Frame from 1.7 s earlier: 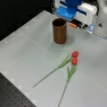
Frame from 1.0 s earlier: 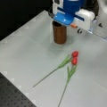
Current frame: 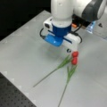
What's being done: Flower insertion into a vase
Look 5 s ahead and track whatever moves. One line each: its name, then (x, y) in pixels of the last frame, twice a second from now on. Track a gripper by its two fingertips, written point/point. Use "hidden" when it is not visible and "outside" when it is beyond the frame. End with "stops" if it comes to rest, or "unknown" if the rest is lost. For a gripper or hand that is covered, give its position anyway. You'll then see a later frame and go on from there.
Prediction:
red tulip: (59, 68) (59, 68) (59, 68) (59, 68) (59, 68) (59, 68) (59, 68) (58, 67) (57, 66) (59, 63) (59, 56)
gripper: (56, 44)/(68, 51) (54, 49)/(65, 55) (51, 57)/(62, 64) (51, 59)/(62, 66) (51, 63)/(61, 70) (50, 64)/(61, 71) (50, 65)/(61, 72) (52, 67)/(59, 71) (56, 69)/(56, 69) (58, 65)/(58, 66) (58, 59)/(59, 60)

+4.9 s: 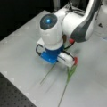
red tulip: (59, 59) (60, 46) (61, 33) (63, 17) (65, 7) (68, 2) (71, 1) (74, 1) stops
gripper: (58, 61)/(59, 61) (59, 51)/(60, 51) (59, 36)/(60, 36) (61, 20)/(62, 20) (62, 8)/(62, 8) (63, 6)/(63, 6) (65, 1)/(66, 2) (69, 3)/(70, 3) (71, 3)/(71, 3) (72, 1)/(73, 2) outside

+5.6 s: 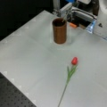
red tulip: (74, 3) (72, 2) (72, 1) (70, 4) (69, 6) (68, 9) (68, 11) (69, 10) (69, 10) (69, 10) hidden
gripper: (76, 1)/(76, 1) outside outside outside (71, 4)/(72, 4) (68, 10)/(69, 10) (66, 12)/(68, 14) (60, 10)/(68, 15) (55, 12)/(66, 18) (53, 21)/(66, 26) (56, 38)/(71, 44)

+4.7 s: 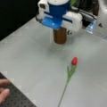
gripper: (54, 27)/(68, 33) (57, 43)/(71, 50) (57, 55)/(71, 63) (59, 67)/(74, 75) (62, 74)/(75, 83) (62, 76)/(74, 85) (62, 79)/(74, 88) (63, 81)/(75, 90) (63, 82)/(75, 91) (63, 82)/(75, 91) (63, 82)/(75, 91)

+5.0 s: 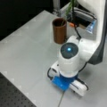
red tulip: (68, 81) (68, 81) (69, 83) (69, 83) (68, 72) (66, 63) (62, 54) (63, 42) (65, 35) (69, 24) (72, 13)
gripper: (63, 82)/(75, 91) (63, 83)/(70, 89) (66, 86)/(66, 87) (66, 86)/(67, 87) (66, 76)/(66, 76) (63, 66)/(64, 66) (59, 56)/(59, 57) (59, 45)/(60, 46) (60, 38)/(61, 39) (66, 26)/(66, 26) (71, 11)/(72, 11)

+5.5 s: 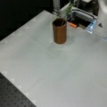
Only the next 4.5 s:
red tulip: (69, 10) (67, 10) (65, 10) (64, 10) stops
red tulip: (76, 2) (65, 1) (61, 1) (60, 1) (63, 1) (66, 1) (68, 1) (68, 2) (68, 3) (68, 5)
gripper: (73, 3)/(73, 3) outside outside outside outside outside outside outside outside (67, 1)/(68, 2)

